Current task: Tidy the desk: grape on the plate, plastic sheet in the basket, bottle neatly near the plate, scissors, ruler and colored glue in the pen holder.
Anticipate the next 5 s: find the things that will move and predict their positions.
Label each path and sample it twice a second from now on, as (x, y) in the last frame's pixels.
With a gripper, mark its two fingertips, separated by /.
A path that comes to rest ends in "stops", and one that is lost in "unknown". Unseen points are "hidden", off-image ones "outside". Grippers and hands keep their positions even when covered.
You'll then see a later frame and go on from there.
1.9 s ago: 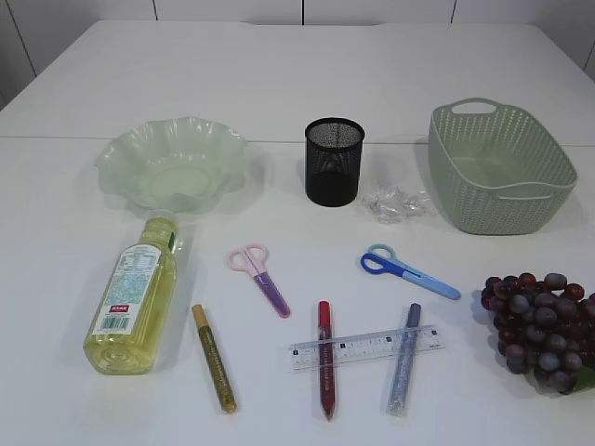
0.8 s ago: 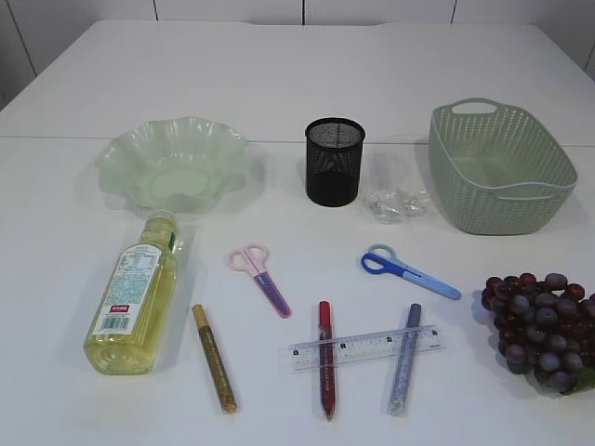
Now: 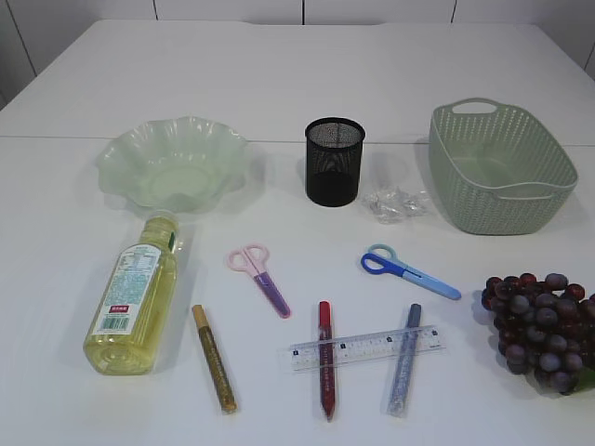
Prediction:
bunch of purple grapes: (544, 332) (544, 332) (544, 332) (544, 332) (544, 332) (544, 332) (545, 334) (547, 332) (550, 322) (563, 281) (557, 187)
robot's left gripper: outside outside outside outside outside/(3, 215) outside/(3, 219) outside/(2, 221) outside/(1, 225) stops
robot's right gripper: outside outside outside outside (535, 304)/(588, 296) (517, 329)/(568, 321) (502, 342)/(551, 336) (511, 344)/(536, 341) (511, 328)/(533, 326) (534, 281)/(556, 279) (558, 173)/(579, 176)

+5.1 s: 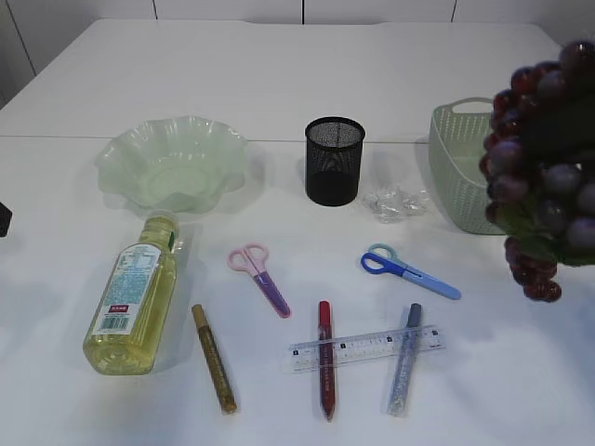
bunch of purple grapes: (554, 162) (507, 84) (456, 45) (447, 33) (446, 32) (445, 28) (444, 22) (439, 22) (422, 38) (406, 53) (369, 70)
robot's left gripper: outside/(8, 223) (37, 191)/(70, 177) (121, 92)/(137, 78) (267, 68)/(301, 76) (357, 57)/(390, 69) (386, 28)/(420, 25) (457, 41)/(500, 53) (490, 26)/(535, 35) (497, 27)/(512, 30) outside outside
robot's right gripper: (535, 138)/(553, 145) outside/(489, 3) outside outside outside outside outside outside outside outside outside/(461, 4)

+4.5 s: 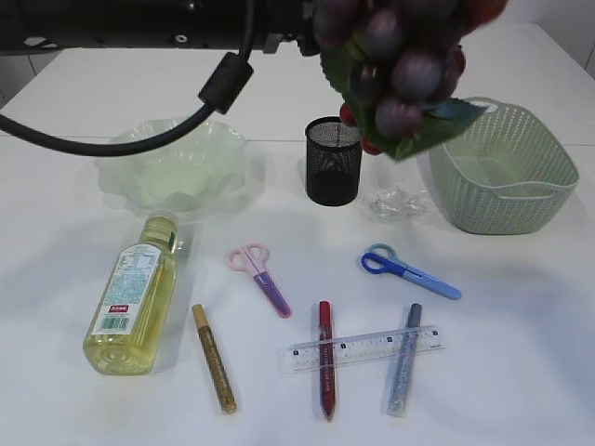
bunch of purple grapes: (405, 54) (367, 71) (316, 78) (225, 55) (171, 50) (168, 88) (179, 125) (187, 140) (191, 155) stops
robot's left gripper: outside outside outside outside outside (166, 39)/(177, 40) (164, 91)/(189, 93) (154, 91)/(187, 94) (150, 76)/(184, 77) (111, 111)/(144, 118) (41, 80)/(81, 83)
robot's right gripper: outside outside/(461, 4) (478, 65)/(515, 85) (588, 138)/outside (592, 140)/outside (593, 142)/outside outside outside outside outside (592, 152)/outside

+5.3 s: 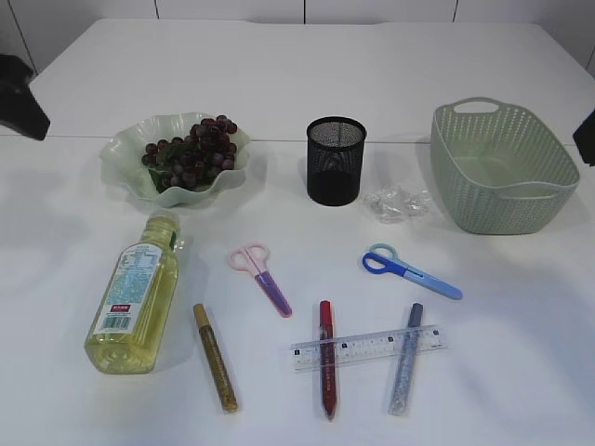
robot's left gripper: (5, 129)/(49, 130) outside outside outside outside stops
robot's right gripper: (592, 151)/outside (569, 134)/outside (452, 84)/(495, 88) (410, 125)/(446, 124) (382, 161)/(413, 153) (380, 187)/(410, 175) (378, 197)/(415, 181) (376, 209)/(412, 192) (375, 217)/(410, 200) (379, 215)/(406, 202) (388, 211)/(400, 206)

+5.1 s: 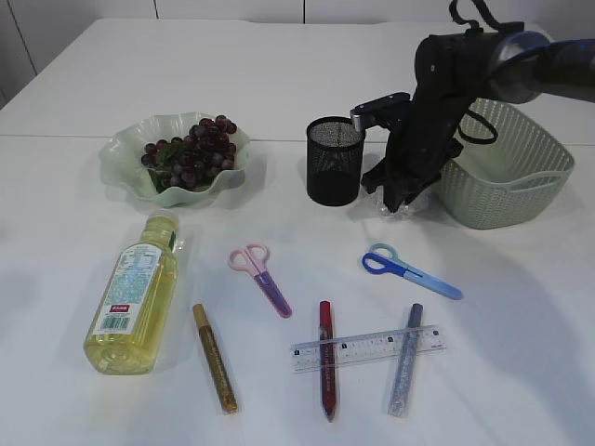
crumpled clear plastic sheet: (401, 200) (402, 186) (414, 145) (452, 110) (479, 149) (492, 168) stops
robot's left gripper: outside outside outside outside outside outside outside outside outside/(34, 211) (82, 239)/(134, 241) (98, 277)/(157, 271)
robot's right gripper: (388, 207)/(400, 201) (391, 194)/(403, 188) (402, 142)/(414, 137) (472, 105)/(486, 100) (506, 109)/(547, 102) (506, 97)/(549, 91) (545, 98)/(593, 94) outside outside outside outside

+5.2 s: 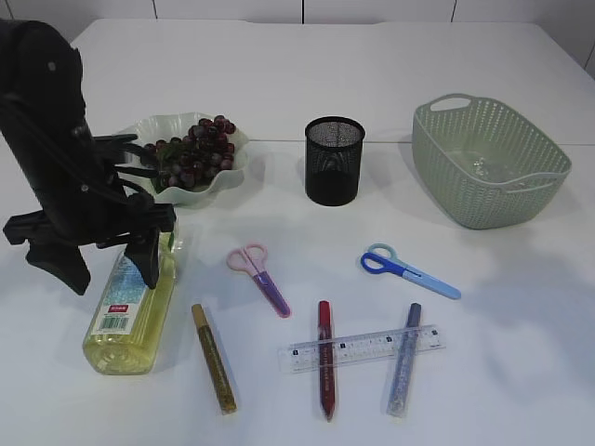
bottle of yellow liquid: (135, 298) (135, 298) (135, 298) (134, 297) (127, 297) (98, 305) (70, 275) (70, 206) (83, 156) (103, 135) (115, 180)
robot's left gripper: (99, 291)/(159, 286) (104, 301)/(162, 298) (114, 308)/(170, 305) (124, 318)/(169, 316) (122, 315)/(163, 314) (89, 306)/(128, 315) (58, 291)/(99, 301) (69, 237)/(109, 246) (102, 181)/(138, 189) (118, 157)/(152, 165) (124, 201)/(158, 213)

